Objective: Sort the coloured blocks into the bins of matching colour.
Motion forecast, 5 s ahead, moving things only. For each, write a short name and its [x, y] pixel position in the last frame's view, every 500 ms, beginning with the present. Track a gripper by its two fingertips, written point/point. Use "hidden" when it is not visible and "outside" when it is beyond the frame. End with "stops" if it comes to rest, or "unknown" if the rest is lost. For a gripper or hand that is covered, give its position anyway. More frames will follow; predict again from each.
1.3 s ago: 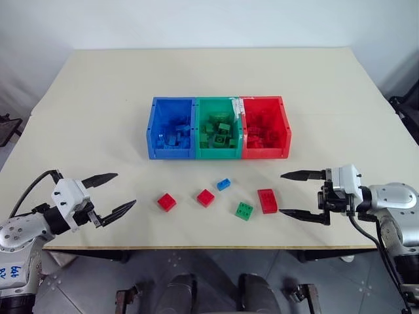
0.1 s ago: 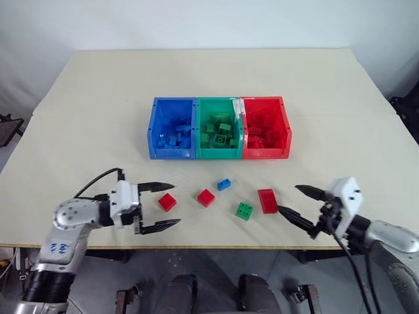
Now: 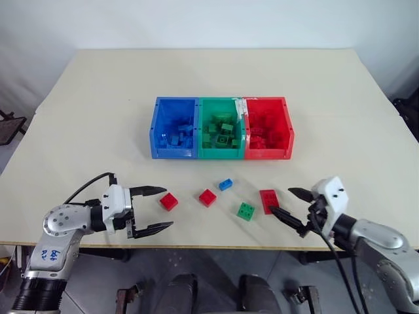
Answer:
long red block: [269, 201] [266, 170] [263, 138] [260, 116] [257, 125] [255, 125] [261, 125] hidden hidden hidden [254, 124]
green square block: [245, 211] [244, 211] [242, 211] [241, 211] [241, 211] [239, 211] [240, 203] [224, 156] [209, 129] [205, 131] [206, 132]
small blue block: [225, 184] [223, 185] [221, 185] [221, 185] [220, 185] [218, 185] [222, 185] [219, 185] stops
red square block: [208, 198] [206, 198] [204, 198] [203, 199] [202, 199] [200, 199] [204, 199] [201, 199] stops
red square block: [169, 201] [167, 202] [165, 203] [164, 204] [163, 204] [161, 204] [164, 204] [162, 205] stops
left gripper: [167, 190]/[174, 222] [158, 188]/[168, 219] [149, 187]/[163, 216] [142, 185]/[158, 213] [157, 181]/[169, 211] [168, 184]/[175, 216] [144, 195]/[156, 226] [139, 193]/[155, 222] [132, 194]/[152, 220] [146, 185]/[162, 213] [167, 178]/[178, 208]
right gripper: [287, 189]/[268, 207] [280, 163]/[264, 176] [272, 137]/[259, 145] [270, 116]/[255, 125] [299, 145]/[277, 166] [295, 186]/[284, 214] [236, 185]/[229, 212] [224, 144]/[214, 162] [217, 113]/[202, 130] [250, 135]/[237, 161] [288, 174]/[281, 203]

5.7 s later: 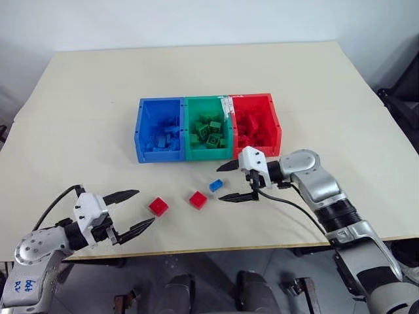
long red block: [252, 124] hidden hidden hidden [247, 124] [248, 124] [254, 124] [258, 124] [261, 124] stops
green square block: [203, 132] hidden hidden hidden [199, 132] [200, 132] [205, 132] [209, 132] [212, 132] hidden hidden
small blue block: [215, 185] [192, 156] [168, 127] [158, 121] [156, 129] [156, 132] [161, 131] [165, 130] [168, 130] hidden hidden
red square block: [198, 200] [196, 200] [194, 201] [195, 201] [195, 201] [195, 201] [199, 200] [202, 198] [213, 186] [258, 131] [256, 133]
red square block: [158, 207] [156, 208] [154, 209] [155, 208] [155, 208] [156, 207] [161, 205] hidden [166, 203] [170, 202] [169, 203]
left gripper: [139, 191]/[155, 218] [128, 190]/[147, 214] [116, 189]/[139, 211] [116, 190]/[139, 212] [121, 188]/[140, 212] [134, 185]/[151, 209] [174, 183]/[189, 207] [193, 187]/[209, 205] [207, 180]/[218, 193] [253, 122]/[264, 138] [244, 118]/[257, 137]
right gripper: [216, 170]/[218, 198] [195, 146]/[194, 166] [174, 123]/[169, 133] [193, 129]/[188, 145] [237, 154]/[234, 183] [268, 182]/[268, 216] [275, 190]/[272, 224] [274, 194]/[268, 229] [280, 189]/[269, 222] [320, 174]/[290, 194] [330, 172]/[297, 188]

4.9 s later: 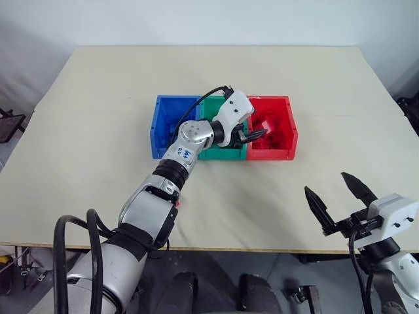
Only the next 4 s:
long red block: [268, 125] [248, 122] [251, 122] [253, 122] [253, 122] hidden hidden [261, 123] [254, 122]
red square block: [259, 133] [244, 132] [246, 133] [248, 133] [249, 133] [252, 134] [258, 134] [256, 135] [249, 135]
red square block: [172, 202] [158, 206] [161, 205] [163, 204] [160, 203] [194, 176] [253, 132] [262, 137] [260, 141]
left gripper: [255, 113]/[268, 130] [200, 138]/[211, 169] [179, 159]/[194, 186] [159, 180]/[178, 203] [156, 193]/[171, 204] [193, 166]/[207, 178] [255, 120]/[268, 135] [261, 114]/[274, 140] [183, 154]/[195, 182]
right gripper: [341, 173]/[305, 186] [287, 167]/[265, 194] [273, 177]/[261, 208] [258, 186]/[257, 222] [258, 189]/[259, 225] [280, 184]/[268, 215] [315, 177]/[285, 198] [316, 177]/[283, 198] [291, 169]/[271, 196]

